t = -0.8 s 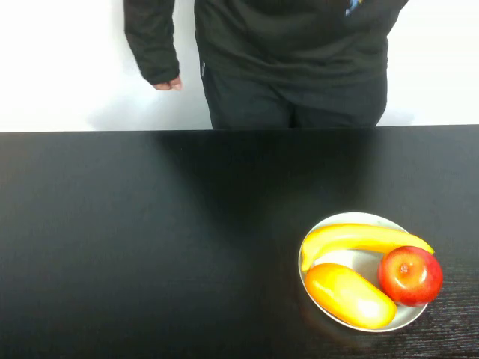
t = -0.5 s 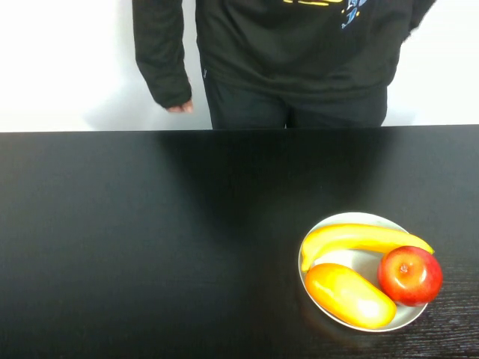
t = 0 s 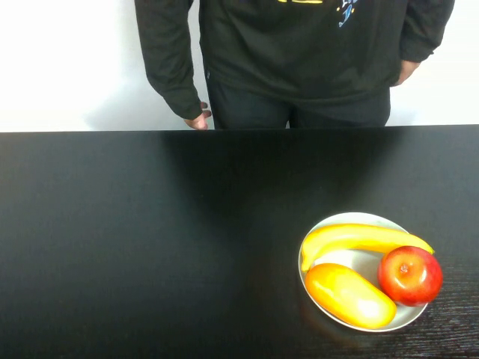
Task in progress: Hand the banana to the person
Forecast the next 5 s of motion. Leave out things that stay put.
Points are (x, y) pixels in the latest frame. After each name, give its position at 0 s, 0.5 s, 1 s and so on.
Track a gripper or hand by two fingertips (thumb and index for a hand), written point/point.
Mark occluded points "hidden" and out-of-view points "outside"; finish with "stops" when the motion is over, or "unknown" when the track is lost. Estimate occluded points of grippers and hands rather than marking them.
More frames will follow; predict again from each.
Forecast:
yellow banana: (362, 239) (362, 239) (362, 239) (362, 239) (362, 239) (362, 239) (362, 239) (364, 237) (362, 226) (370, 223) (386, 159)
white bowl: (364, 272) (364, 272) (364, 272) (364, 272) (364, 272) (364, 272) (364, 272) (367, 269) (364, 263) (356, 269) (354, 271)
red apple: (410, 276) (410, 276) (410, 276) (410, 276) (410, 276) (410, 276) (410, 276) (413, 269) (412, 248) (399, 267) (397, 275)
yellow-orange mango: (350, 296) (350, 296) (350, 296) (350, 296) (350, 296) (350, 296) (350, 296) (354, 291) (356, 275) (342, 285) (339, 291)
hand on the left: (209, 114)/(204, 128) (207, 110)/(201, 129) (204, 106)/(199, 129) (197, 107)/(191, 129) (200, 106)/(195, 129) (195, 104)/(189, 128) (195, 103)/(190, 126) (199, 102)/(194, 125) (199, 102)/(193, 125) (191, 99)/(188, 123) (196, 111)/(235, 162)
robot's right gripper: outside outside outside outside outside (379, 240)/(387, 210) (357, 238)/(358, 207) (353, 247)/(352, 217) (348, 242)/(349, 216) (358, 241)/(358, 224) (406, 142)/(406, 142)

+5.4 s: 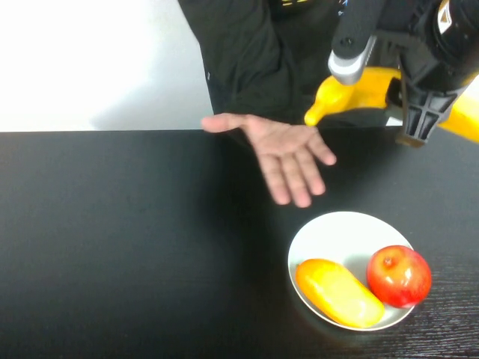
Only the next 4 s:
yellow banana: (400, 96) (327, 81) (298, 101) (282, 113) (273, 118) stops
hand on the left: (204, 124)/(283, 202) (215, 105)/(297, 189) (228, 93)/(277, 160) (229, 107)/(260, 135) (227, 118)/(251, 121) stops
robot's right gripper: (424, 76)/(426, 71) (319, 87)/(325, 59) (284, 117)/(288, 88) (304, 59)/(325, 22) (378, 114)/(379, 113) (470, 186)/(470, 186) outside outside outside

